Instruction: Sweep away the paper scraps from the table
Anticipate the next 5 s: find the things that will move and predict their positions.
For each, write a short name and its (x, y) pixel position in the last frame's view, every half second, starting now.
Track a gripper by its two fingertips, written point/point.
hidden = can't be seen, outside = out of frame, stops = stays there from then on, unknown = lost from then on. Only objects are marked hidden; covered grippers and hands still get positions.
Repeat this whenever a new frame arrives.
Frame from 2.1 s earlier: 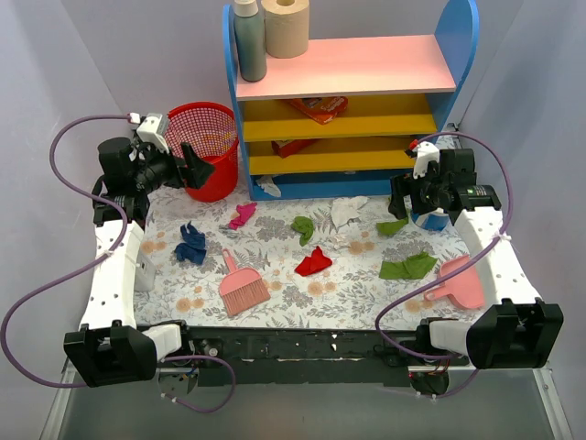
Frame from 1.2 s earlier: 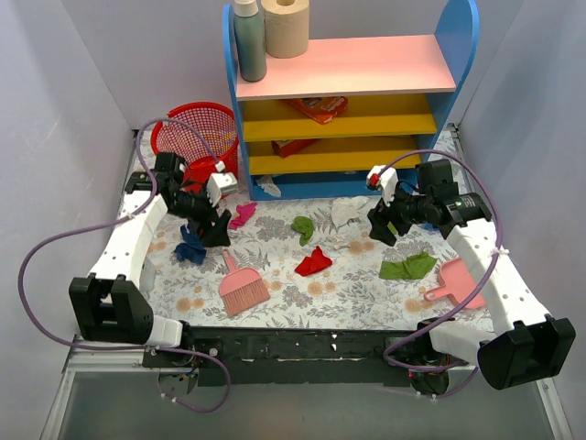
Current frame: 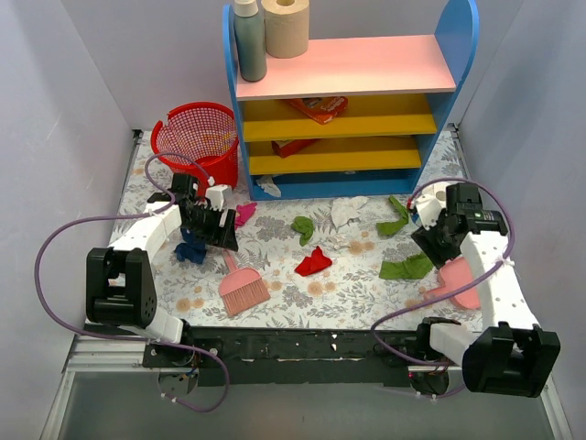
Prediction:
pink dustpan: (461, 284) (461, 284) (461, 285) (454, 283) (404, 260) (327, 245) (275, 248) (272, 256) (284, 248) stops
robot's left gripper: (221, 245)/(238, 249) (223, 243)/(240, 245) (223, 241)/(240, 244) (223, 239)/(240, 241) (223, 239)/(241, 242) (203, 236)/(224, 238) (172, 228)/(198, 227) (181, 229)/(205, 230) (208, 250)/(225, 258) (214, 254)/(229, 256) (214, 247)/(226, 249)
robot's right gripper: (435, 263)/(452, 249) (437, 280)/(453, 271) (435, 280)/(444, 276) (444, 281)/(444, 281) (398, 258)/(398, 258) (333, 258)/(333, 258) (260, 254)/(260, 254) (268, 255)/(268, 255) (272, 253)/(275, 236) (295, 225)/(300, 206) (296, 221)/(302, 202)

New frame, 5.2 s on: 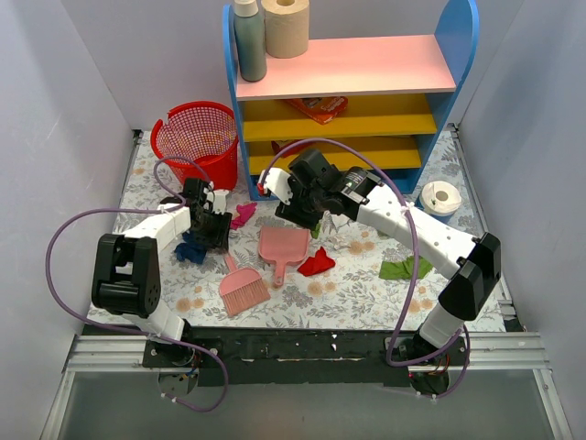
pink hand brush: (242, 286) (237, 288) (232, 290) (231, 292) (236, 279) (244, 271) (251, 264) (255, 253) (266, 232) (282, 205) (273, 209)
robot's left gripper: (215, 247)/(227, 249) (216, 251)/(225, 253) (223, 251)/(224, 252) (227, 251)/(228, 252) (246, 235)/(247, 235) (260, 224)/(261, 224) (272, 223)/(272, 224) (265, 198)/(278, 206) (248, 173)/(262, 197) (276, 193)/(281, 214) (287, 202)/(288, 205)
robot's right gripper: (298, 221)/(303, 203) (303, 223)/(308, 206) (303, 223)/(307, 205) (300, 226)/(304, 209) (303, 236)/(300, 210) (283, 244)/(271, 225) (266, 248)/(254, 236) (265, 237)/(265, 237) (307, 229)/(307, 229) (299, 225)/(299, 225) (294, 223)/(294, 223)

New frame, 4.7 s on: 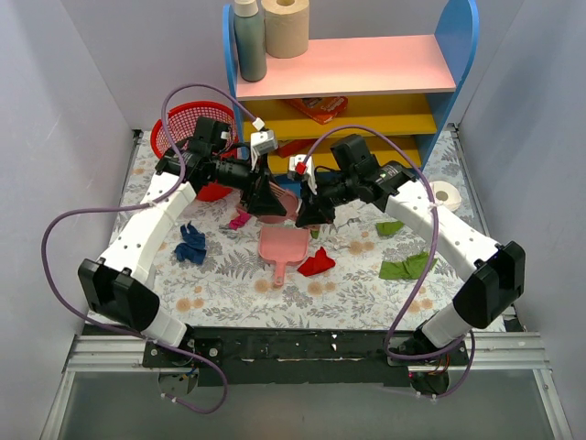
pink hand brush: (277, 205) (269, 212) (264, 209) (263, 207) (264, 206) (267, 201) (271, 198) (276, 200) (274, 233) (279, 229) (279, 225)
robot's left gripper: (285, 198)/(287, 211) (287, 206)/(287, 208) (275, 201)/(276, 202) (275, 200)/(275, 201) (277, 198)/(277, 198) (272, 180)/(276, 188) (275, 161)/(278, 182) (285, 195)/(285, 201) (279, 226)/(280, 229) (286, 209)/(287, 211) (288, 208)/(288, 210)
robot's right gripper: (295, 221)/(295, 221) (294, 225)/(296, 212) (308, 223)/(311, 215) (315, 213)/(317, 206) (306, 221)/(304, 215) (306, 215)/(306, 215) (309, 204)/(309, 204) (313, 203)/(313, 203) (315, 198)/(322, 180) (315, 212)/(314, 201) (313, 207)/(312, 201)

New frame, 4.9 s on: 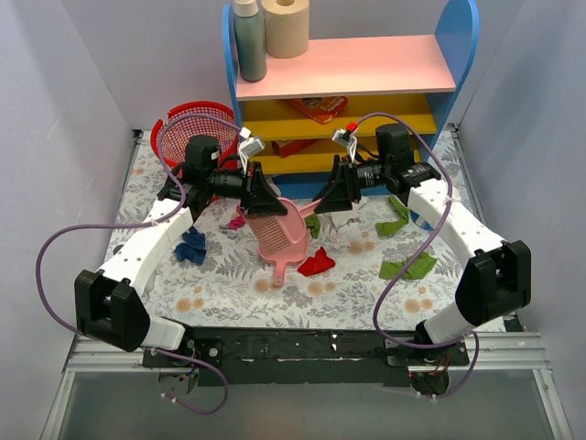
pink hand brush: (279, 225) (278, 224) (280, 222) (289, 215) (337, 201) (362, 208) (368, 214) (366, 216) (365, 218) stops
pink dustpan: (284, 248) (284, 248) (284, 248) (284, 248) (284, 248) (284, 248) (284, 248) (283, 251) (277, 260) (270, 268) (268, 269)
robot's left gripper: (288, 209)/(288, 210) (286, 206)/(286, 208) (286, 208)/(286, 209) (285, 206)/(286, 211) (255, 223)/(272, 231) (248, 242)/(263, 244) (254, 241)/(262, 241) (256, 241)/(262, 241) (256, 247)/(258, 247) (247, 247)/(256, 253) (237, 245)/(254, 265)
robot's right gripper: (313, 208)/(312, 201) (308, 206)/(307, 203) (305, 207)/(305, 206) (305, 206)/(305, 206) (359, 192)/(360, 192) (381, 211)/(382, 210) (380, 213)/(381, 213) (379, 212)/(380, 212) (378, 215)/(379, 214) stops

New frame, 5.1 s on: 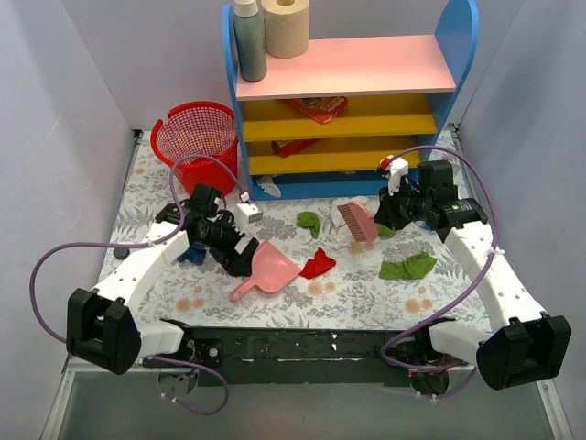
pink hand brush: (362, 221) (362, 222) (364, 226) (366, 226) (370, 219) (389, 225) (415, 234) (423, 260) (353, 258) (326, 236) (349, 214)
pink dustpan: (268, 269) (268, 270) (270, 271) (269, 270) (272, 270) (273, 270) (277, 274) (270, 281) (274, 279) (280, 278) (281, 277)
red paper scrap: (318, 264) (318, 264) (318, 264) (318, 264) (319, 265) (320, 265) (320, 266) (320, 266) (313, 267) (284, 266) (287, 265)
large green paper scrap: (408, 268) (408, 268) (408, 268) (408, 268) (408, 268) (408, 268) (408, 268) (396, 270) (329, 277) (299, 270) (302, 272)
robot's left gripper: (235, 254)/(252, 274) (232, 281)/(249, 303) (238, 288)/(248, 305) (236, 290)/(242, 301) (236, 292)/(242, 301) (240, 289)/(245, 299) (239, 293)/(243, 300) (227, 293)/(230, 302) (233, 290)/(235, 298) (241, 288)/(244, 296) (241, 289)/(244, 297)
robot's right gripper: (376, 217)/(376, 217) (376, 218)/(376, 217) (376, 221)/(377, 221) (379, 222)/(380, 222) (382, 216)/(383, 215) (396, 222)/(397, 221) (421, 230)/(422, 229) (425, 256)/(427, 255) (354, 248)/(355, 247) (340, 223)/(340, 222) (357, 208)/(358, 208)

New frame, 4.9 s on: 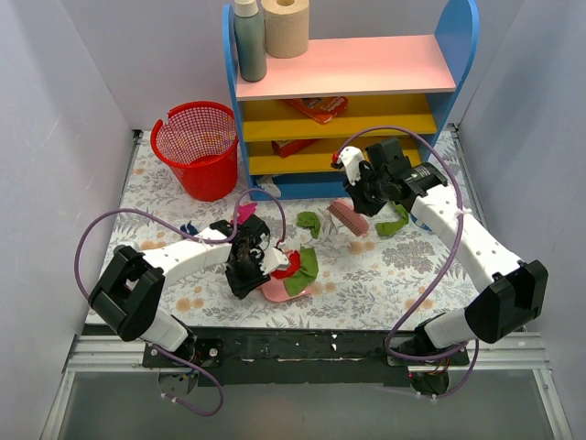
pink hand brush: (351, 214) (336, 217) (322, 219) (313, 201) (310, 207) (308, 217) (314, 211) (314, 213) (305, 222) (307, 219) (308, 216)
pink dustpan: (280, 278) (285, 272) (289, 266) (289, 264) (287, 259) (289, 254) (281, 259) (276, 263) (277, 260) (269, 270) (267, 273)
red paper scrap: (287, 265) (288, 267) (289, 269) (286, 271) (285, 265) (286, 261) (279, 266) (275, 270) (276, 265) (268, 272) (265, 273)
large green paper scrap: (302, 272) (304, 271) (305, 269) (302, 269) (300, 262) (301, 255) (295, 261) (292, 265) (297, 259) (289, 269) (286, 268)
small green paper scrap: (309, 223) hidden hidden (309, 223) (306, 230) (304, 232) (306, 229) (305, 233) (296, 242) (298, 239) (299, 237)
robot's left gripper: (240, 290)/(243, 298) (246, 286)/(249, 293) (256, 279)/(259, 286) (252, 285)/(256, 291) (248, 281)/(253, 287) (254, 275)/(259, 281) (240, 282)/(244, 289) (244, 276)/(248, 283) (249, 274)/(254, 280) (229, 282)/(240, 299) (226, 286)/(237, 303)
robot's right gripper: (356, 209)/(357, 208) (346, 226)/(347, 225) (318, 229)/(318, 228) (320, 189)/(320, 188) (319, 198)/(320, 197) (309, 212)/(309, 211) (319, 201)/(320, 201) (321, 203)/(322, 202) (310, 211)/(310, 211) (315, 208)/(316, 207) (315, 204)/(316, 203)

